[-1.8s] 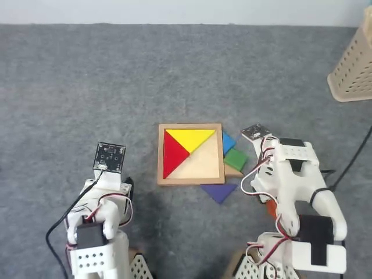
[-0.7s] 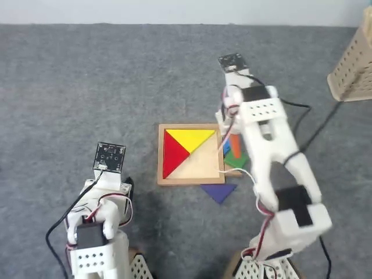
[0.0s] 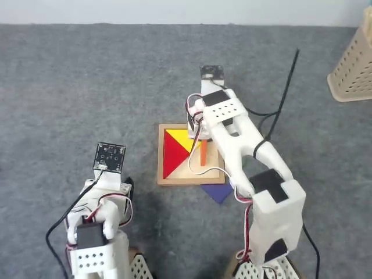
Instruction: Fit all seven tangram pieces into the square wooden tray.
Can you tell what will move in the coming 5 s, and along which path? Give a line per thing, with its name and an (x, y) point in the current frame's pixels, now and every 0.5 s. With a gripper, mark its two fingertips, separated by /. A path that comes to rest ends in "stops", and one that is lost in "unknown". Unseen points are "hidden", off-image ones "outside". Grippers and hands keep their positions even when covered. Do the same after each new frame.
orange parallelogram: (204, 150) (207, 148) (212, 149) (214, 149) (214, 149) (213, 150) (213, 153) (213, 158) (213, 161) (212, 160) (210, 161)
right gripper: (201, 140)/(208, 140) (205, 140)/(212, 142) (208, 145)/(221, 142) (211, 144)/(224, 141) (213, 144)/(224, 140) (215, 145)/(224, 141) (214, 149)/(222, 145) (210, 156)/(217, 152) (211, 161)/(218, 157) (220, 162)/(227, 158) (212, 169)/(219, 165)

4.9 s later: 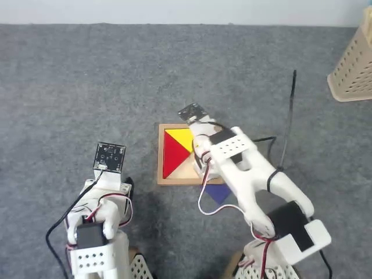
orange parallelogram: (210, 161) (207, 161) (201, 163) (189, 171) (183, 172) (183, 172) (183, 172) (180, 172) stops
small tan triangle: (231, 171) (231, 171) (231, 171) (231, 171) (231, 171) (231, 171) (231, 171) (230, 171) (228, 176) (236, 181) (237, 181)
right gripper: (212, 171)/(219, 167) (213, 163)/(220, 159) (210, 160)/(217, 156) (196, 171)/(203, 166) (194, 172)/(200, 168) (208, 166)/(215, 162) (226, 167)/(234, 163) (224, 168)/(235, 162) (216, 170)/(231, 162) (227, 173)/(242, 166) (228, 176)/(244, 169)

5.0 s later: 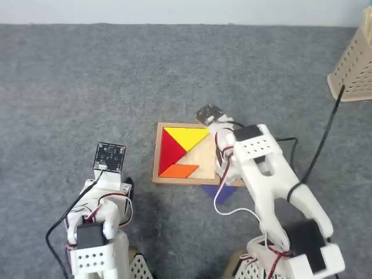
small tan triangle: (237, 181) (237, 180) (246, 175) (243, 165) (210, 151) (187, 146) (180, 145) (181, 145) (181, 145) (181, 145) (183, 150)
right gripper: (228, 176)/(244, 169) (231, 183)/(244, 174) (240, 176)/(251, 171) (238, 164)/(247, 160) (205, 149)/(215, 147) (182, 142)/(191, 142) (176, 140)/(186, 141) (177, 138)/(191, 138) (189, 130)/(200, 125) (193, 131)/(201, 127) (188, 143)/(194, 139)

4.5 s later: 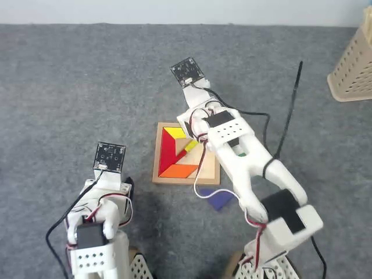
small tan triangle: (181, 145) (183, 150) (187, 159) stops
right gripper: (193, 131)/(201, 127) (188, 143)/(194, 139) (187, 152)/(194, 148) (188, 153)/(195, 149) (187, 151)/(194, 147) (188, 151)/(195, 147) (198, 162)/(204, 158) (197, 166)/(203, 162) (188, 174)/(194, 170) (184, 169)/(190, 164) (187, 163)/(193, 159)

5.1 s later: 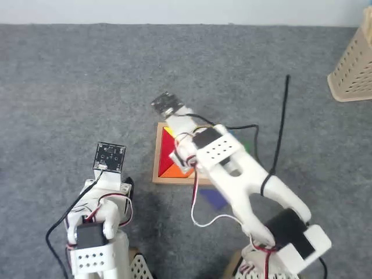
right gripper: (187, 162)/(194, 158) (189, 164)/(196, 159) (181, 170)/(187, 166) (188, 164)/(194, 159) (190, 160)/(196, 156) (188, 160)/(194, 155) (210, 148)/(219, 144) (228, 147)/(244, 142) (229, 151)/(249, 145) (230, 150)/(251, 144) (224, 151)/(243, 145)

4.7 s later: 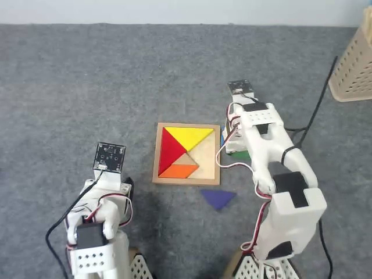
green square: (241, 149) hidden hidden hidden hidden hidden (201, 153) stops
right gripper: (231, 149)/(252, 144) (219, 153)/(237, 145) (207, 156)/(223, 146) (194, 159)/(209, 147) (194, 159)/(209, 147) (198, 158)/(213, 146) (210, 155)/(223, 147) (226, 172)/(238, 164) (216, 208)/(227, 196) (215, 208)/(227, 194) (214, 208)/(226, 193)

